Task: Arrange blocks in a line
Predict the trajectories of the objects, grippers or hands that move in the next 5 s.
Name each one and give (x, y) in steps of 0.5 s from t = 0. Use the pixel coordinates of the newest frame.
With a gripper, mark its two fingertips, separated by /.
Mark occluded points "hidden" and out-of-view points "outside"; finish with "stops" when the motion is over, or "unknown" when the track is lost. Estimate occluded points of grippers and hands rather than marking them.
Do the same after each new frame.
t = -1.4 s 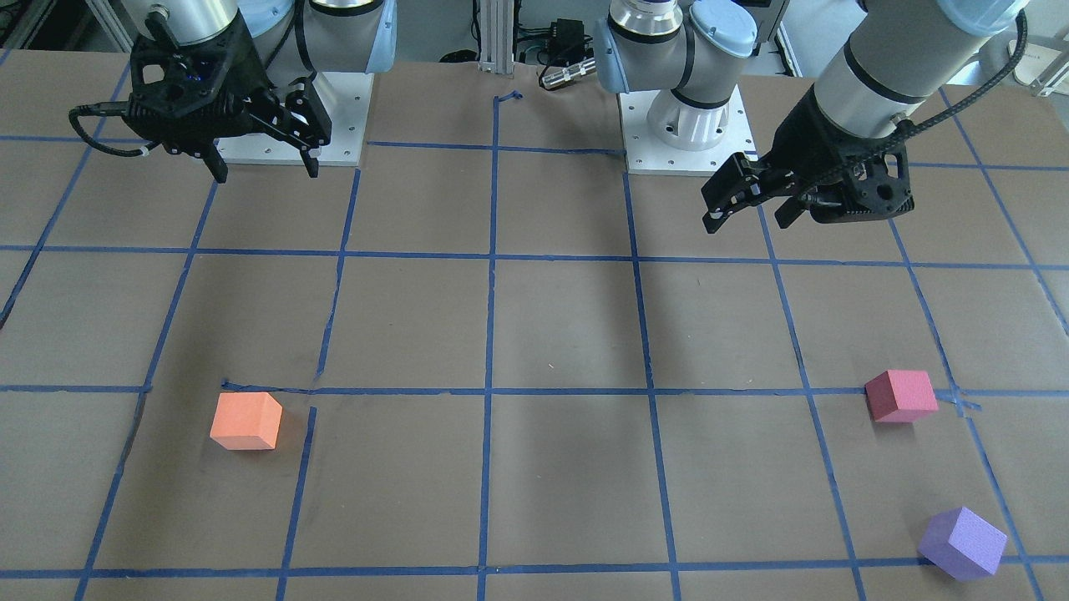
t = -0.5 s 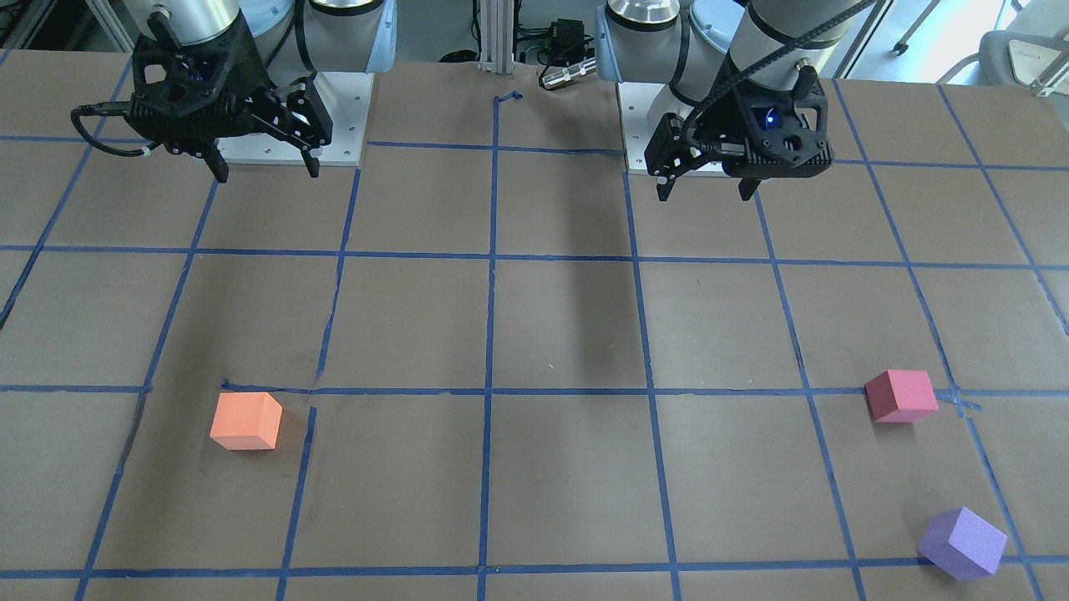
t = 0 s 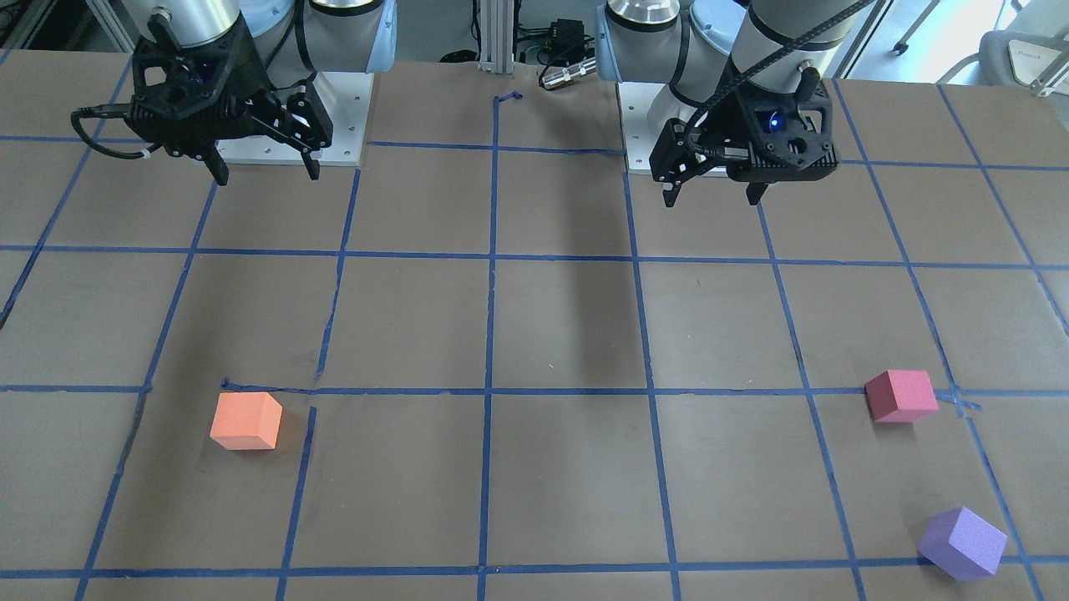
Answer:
robot's left gripper: (747, 202)/(671, 204) (750, 220)/(674, 223) (751, 213)/(674, 215) (752, 218)/(675, 220) (752, 223)/(674, 226) (750, 226)/(672, 228) (748, 229)/(671, 232) (745, 240)/(668, 242) (736, 241)/(660, 242) (728, 240)/(651, 241) (727, 239)/(650, 240)
robot's right gripper: (314, 176)/(230, 181) (314, 177)/(230, 182) (314, 177)/(231, 182) (315, 177)/(231, 183) (307, 181)/(222, 184) (276, 229)/(192, 229) (254, 321)/(171, 323) (248, 389)/(170, 391) (250, 415)/(177, 414) (259, 422)/(189, 419) (267, 427)/(200, 424)

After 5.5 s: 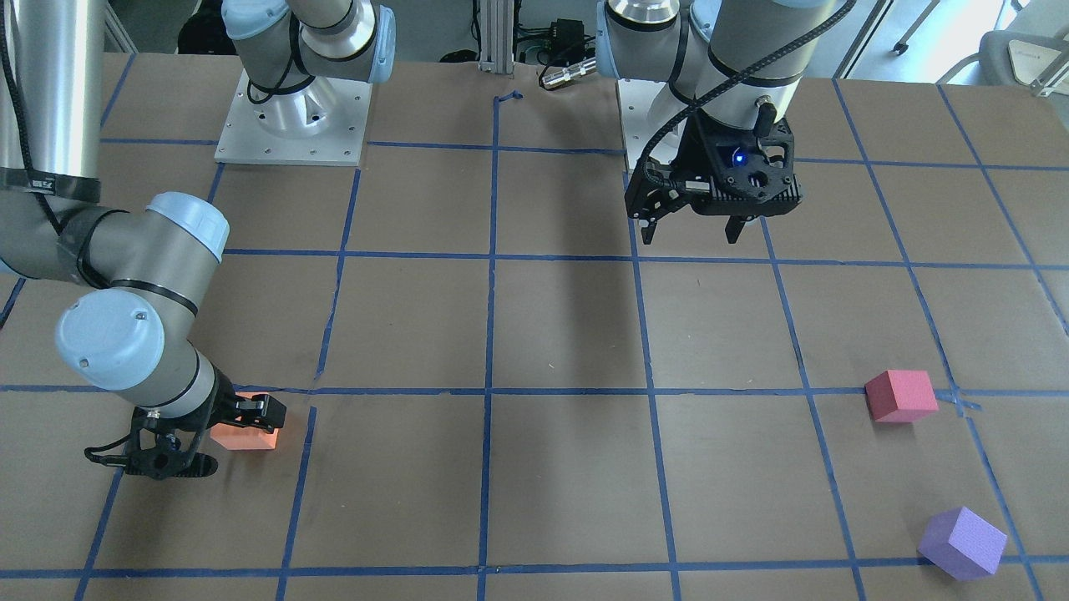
orange block: (246, 421) (248, 422) (258, 424) (347, 428) (435, 432) (469, 442) (499, 452) (515, 457) stops
robot's left gripper: (725, 239)/(649, 240) (722, 240)/(647, 241) (725, 241)/(649, 242) (726, 241)/(651, 243) (730, 232)/(654, 234) (732, 223)/(656, 225) (730, 228)/(654, 230) (731, 229)/(655, 231) (733, 237)/(657, 238) (731, 251)/(656, 254) (688, 331)/(615, 334)
robot's right gripper: (270, 428)/(203, 425) (273, 427)/(211, 425) (276, 432)/(235, 430) (330, 438)/(288, 433) (454, 434)/(411, 427) (528, 446)/(486, 443) (538, 461)/(497, 461) (537, 463)/(496, 462) (553, 454)/(488, 452) (518, 422)/(444, 418) (399, 339)/(313, 335)

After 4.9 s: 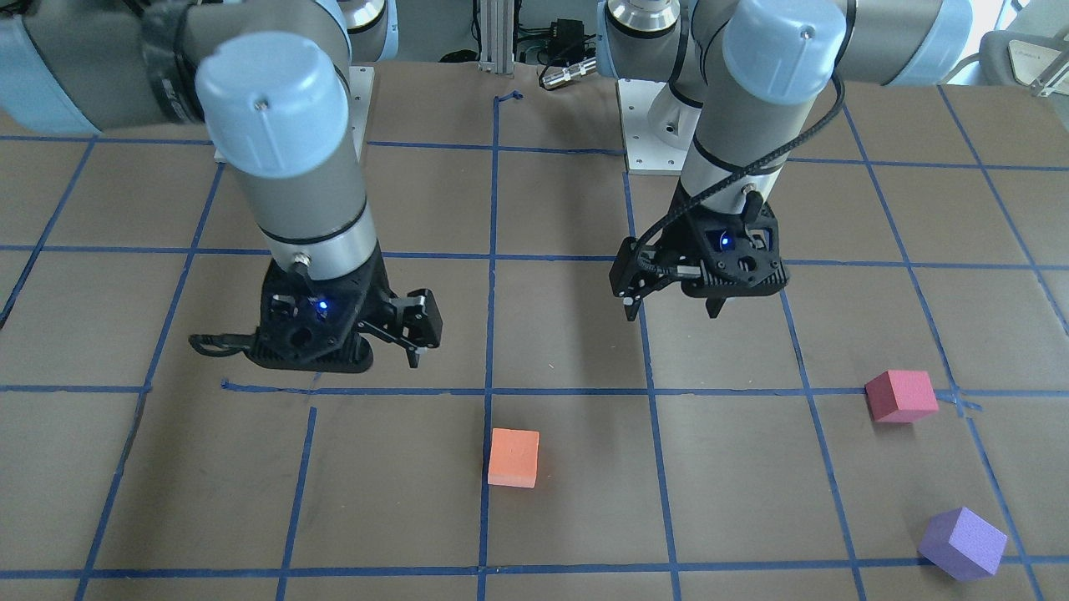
orange block: (515, 457) (515, 457) (515, 457) (532, 463) (598, 485) (664, 507) (812, 488) (949, 452) (953, 454) (942, 459) (934, 465)
robot's left gripper: (703, 314)/(629, 317) (606, 393)/(537, 397) (560, 438)/(494, 443) (550, 448)/(487, 453) (534, 465)/(489, 467) (638, 500)/(599, 501) (865, 481)/(829, 488) (973, 444)/(941, 454) (970, 444)/(940, 455) (953, 455)/(925, 465) (943, 467)/(915, 477)
robot's right gripper: (415, 362)/(331, 358) (360, 251)/(278, 246) (350, 237)/(267, 230) (336, 237)/(251, 235) (315, 231)/(229, 229) (316, 208)/(230, 206) (320, 196)/(236, 194) stops

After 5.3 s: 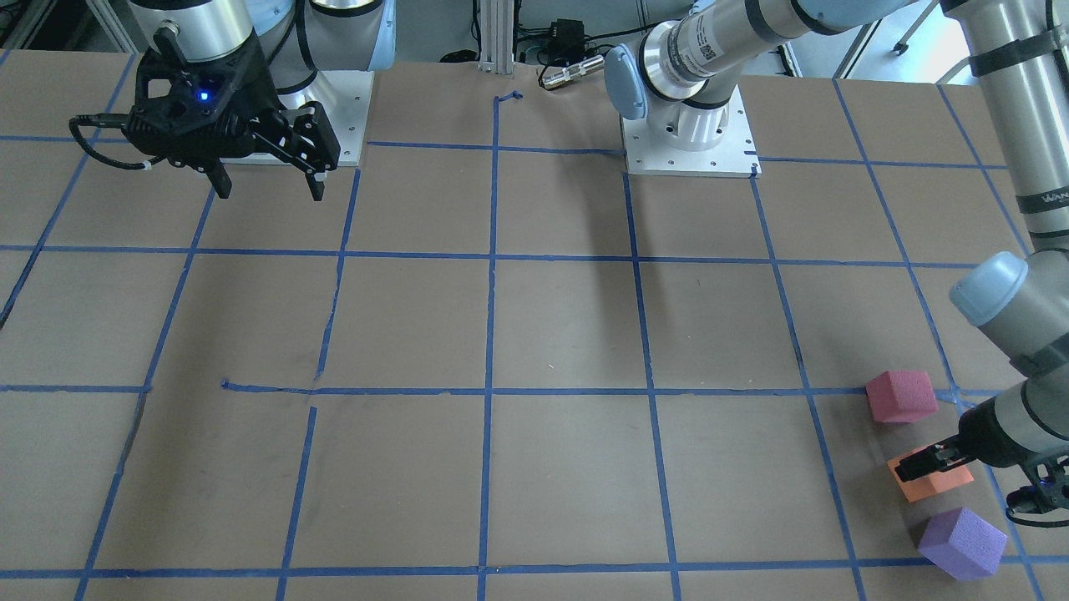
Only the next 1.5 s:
robot's left gripper: (942, 460)/(901, 475) (903, 432)/(841, 443) (847, 356)/(775, 362) (734, 286)/(653, 286)

